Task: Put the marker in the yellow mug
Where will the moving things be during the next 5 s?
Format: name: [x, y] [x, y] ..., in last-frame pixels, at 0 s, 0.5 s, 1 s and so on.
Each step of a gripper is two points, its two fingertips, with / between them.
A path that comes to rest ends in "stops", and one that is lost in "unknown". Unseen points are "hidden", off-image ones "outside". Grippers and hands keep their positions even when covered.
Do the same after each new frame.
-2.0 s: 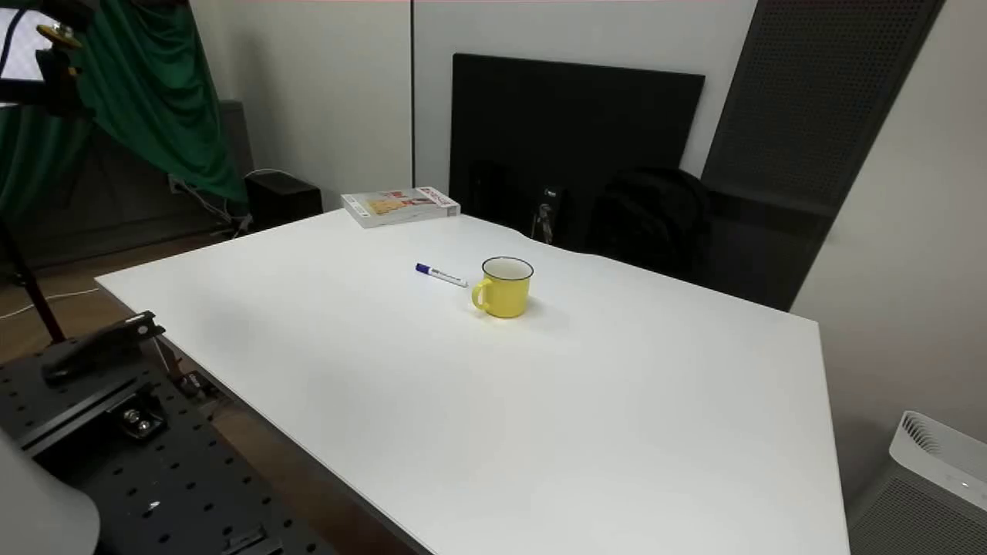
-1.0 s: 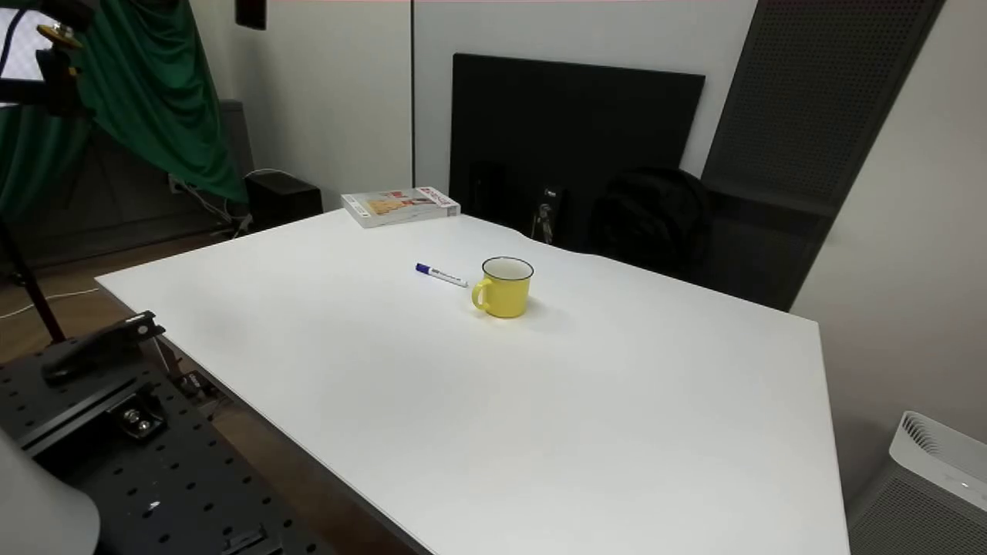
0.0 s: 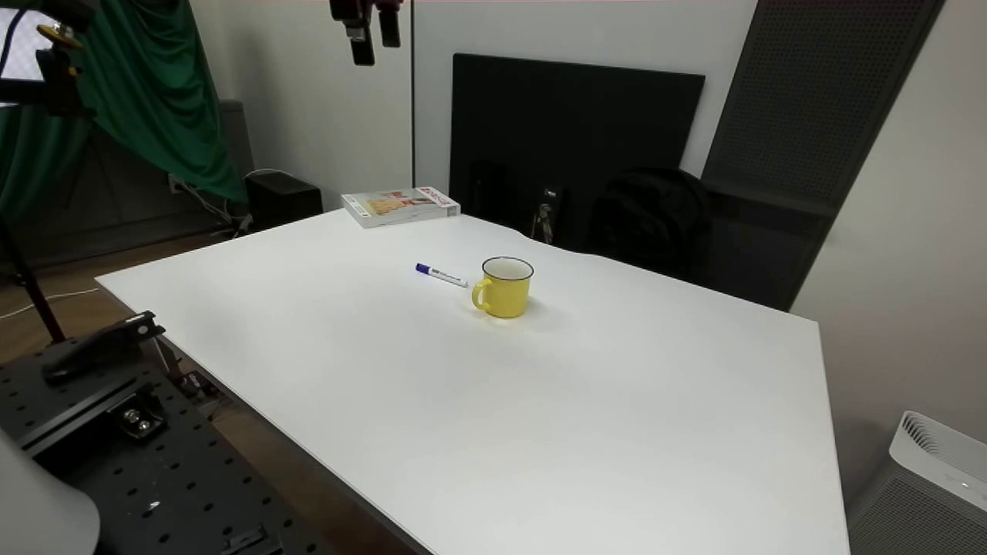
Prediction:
gripper: [369, 62]/[393, 45] [395, 92]/[428, 75] [395, 92]/[428, 74] [397, 131]/[429, 115] [395, 187]/[424, 173] [402, 203]/[427, 189] [418, 213]/[440, 200] [415, 249]/[436, 237] [414, 262]/[435, 251] [412, 270]/[434, 259] [418, 273]/[432, 265]

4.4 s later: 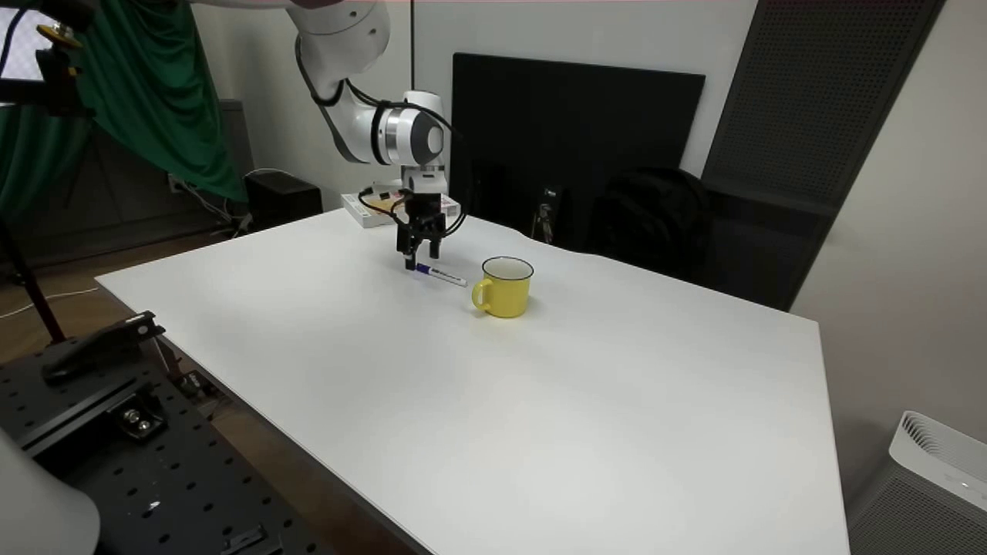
white marker with blue cap: [441, 274] [441, 274] [446, 272] [451, 246] [466, 224] [489, 218] [501, 217] [502, 216] [498, 235] [492, 260] [498, 263]
gripper: [413, 269]/[434, 257] [416, 273]/[433, 264] [425, 270]/[431, 267] [433, 252]/[438, 250] [439, 215]/[444, 213] [470, 212]/[476, 211] [483, 209]/[489, 209] [484, 199]/[491, 199] [481, 219]/[488, 220] [472, 238]/[479, 239] [480, 239]/[488, 240]

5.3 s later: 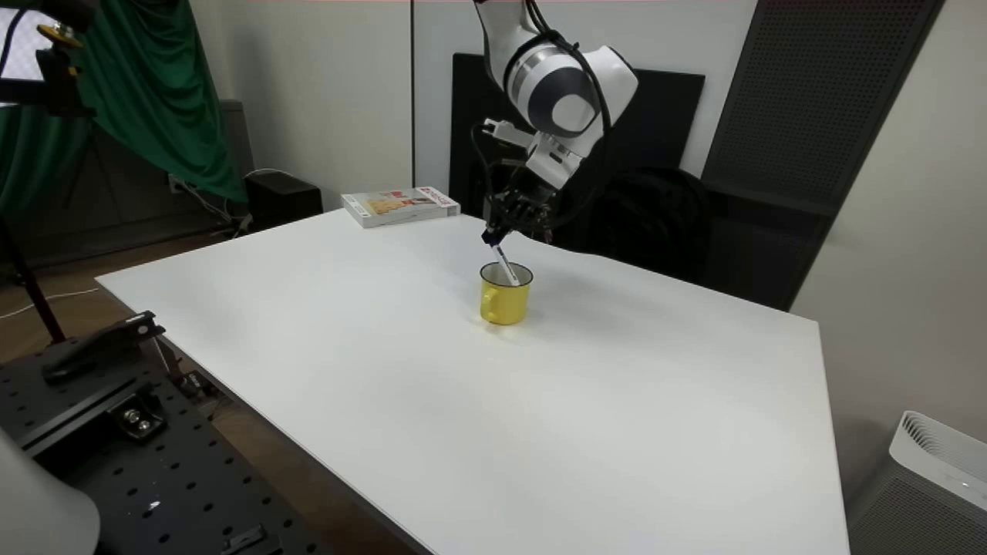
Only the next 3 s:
gripper: [487, 241]/[495, 242] [478, 243]/[502, 246] [457, 219]/[486, 219] [426, 171]/[444, 165] [413, 161]/[413, 151] [413, 167]/[394, 154] [419, 171]/[384, 159]

